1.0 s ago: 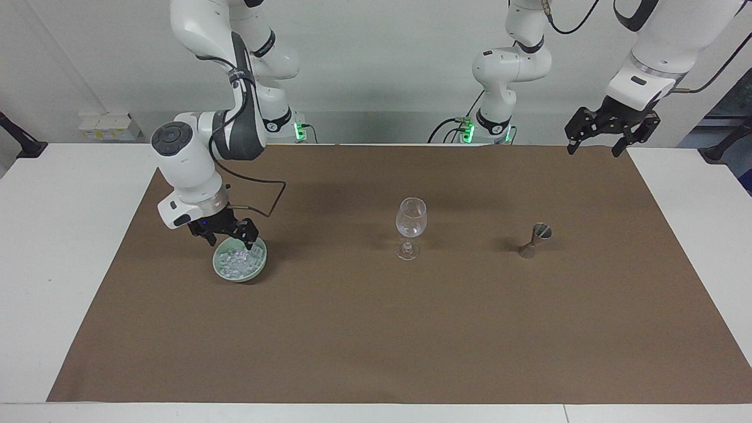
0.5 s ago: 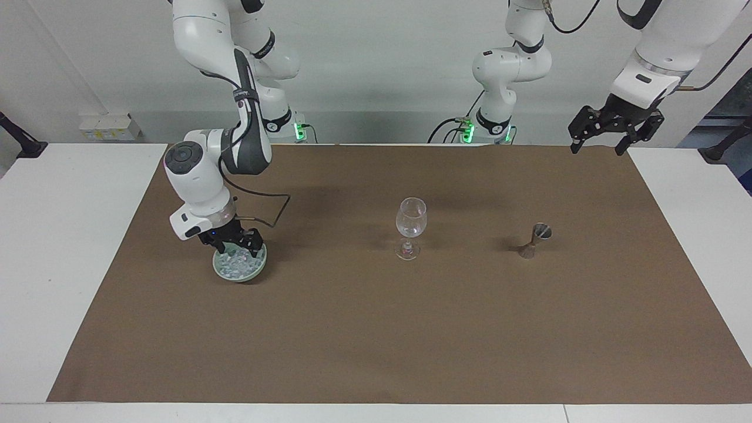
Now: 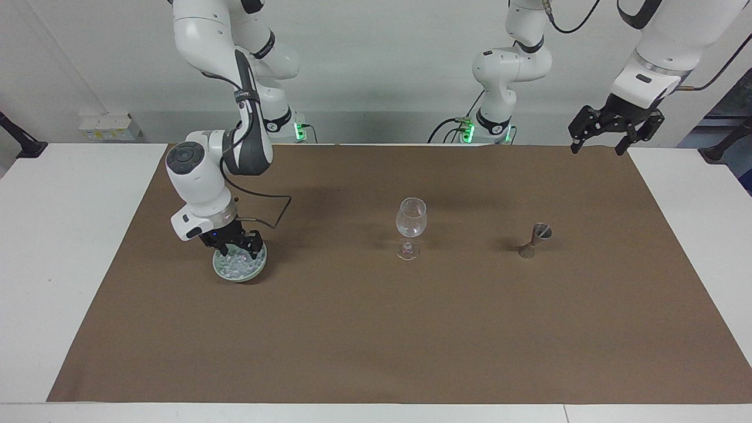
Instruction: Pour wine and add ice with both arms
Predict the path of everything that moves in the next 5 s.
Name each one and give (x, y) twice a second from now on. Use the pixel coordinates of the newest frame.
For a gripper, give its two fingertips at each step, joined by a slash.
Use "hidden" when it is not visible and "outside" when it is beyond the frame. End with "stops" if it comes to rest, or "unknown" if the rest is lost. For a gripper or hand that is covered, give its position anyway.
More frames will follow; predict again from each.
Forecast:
clear ice cube: (240, 255) (240, 255) (233, 253) (222, 232) (210, 196) (205, 180) (221, 180) (276, 178) (342, 179) (372, 188) (396, 196)
robot's right gripper: (230, 255)/(253, 257) (237, 257)/(246, 258) (232, 256)/(241, 257) (218, 230)/(228, 231) (206, 190)/(217, 192) (199, 180)/(210, 181) (222, 180)/(234, 181) (285, 177)/(297, 176) (345, 178)/(356, 178) (378, 193)/(390, 193) (397, 197)/(408, 197)

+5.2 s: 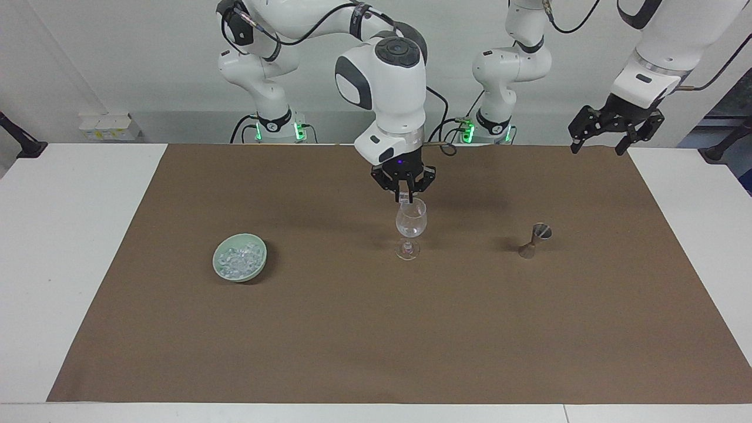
clear ice cube: (404, 199) (411, 206) (412, 208) (412, 208) (411, 221) stops
robot's right gripper: (399, 200)/(410, 201) (407, 210)/(418, 211) (407, 211)/(418, 211) (408, 210)/(419, 211) (407, 210)/(420, 211) (404, 204)/(418, 205) (376, 188)/(391, 190) (311, 166)/(345, 172) (280, 152)/(320, 158) (253, 144)/(293, 151) (214, 137)/(254, 144)

